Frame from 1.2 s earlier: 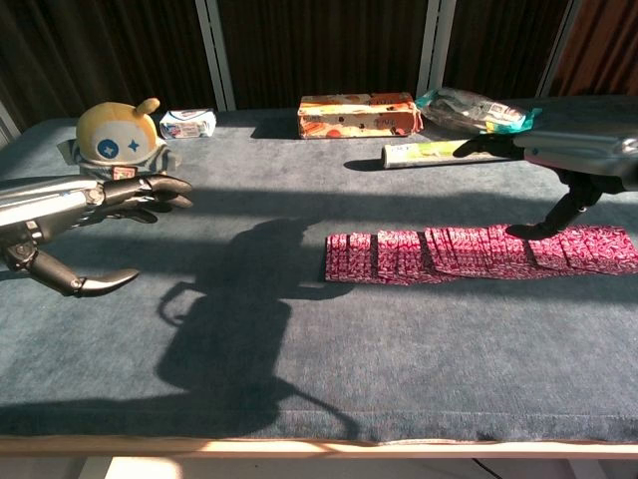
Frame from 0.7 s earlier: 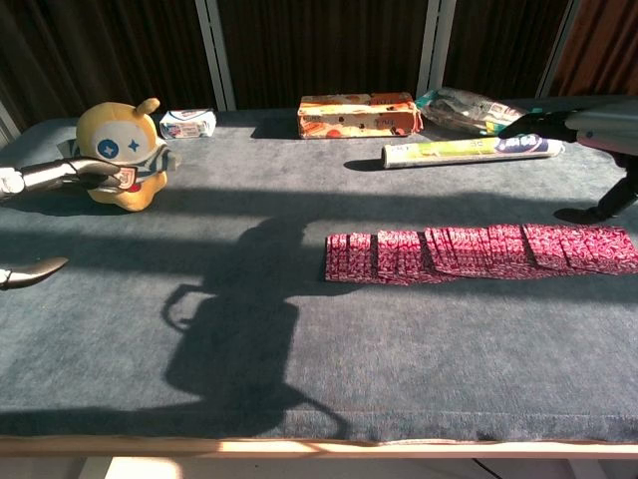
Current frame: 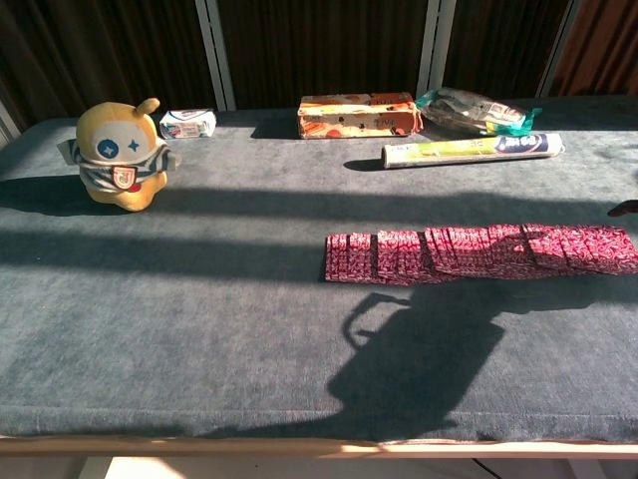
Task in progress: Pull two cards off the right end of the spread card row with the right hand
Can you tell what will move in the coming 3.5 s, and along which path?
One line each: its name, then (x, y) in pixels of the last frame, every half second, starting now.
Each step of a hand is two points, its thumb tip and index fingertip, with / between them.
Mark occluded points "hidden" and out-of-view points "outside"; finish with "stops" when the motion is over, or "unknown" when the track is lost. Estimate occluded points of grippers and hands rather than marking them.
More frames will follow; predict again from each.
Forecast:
red patterned playing card: (599, 250) (599, 250) (599, 250) (599, 250) (598, 245) (605, 232) (636, 209) (636, 209)
right hand: (607, 214)/(636, 145) (601, 246)/(636, 185) outside (624, 234)/(636, 175) (611, 234)/(636, 177) (594, 236)/(636, 180) outside outside

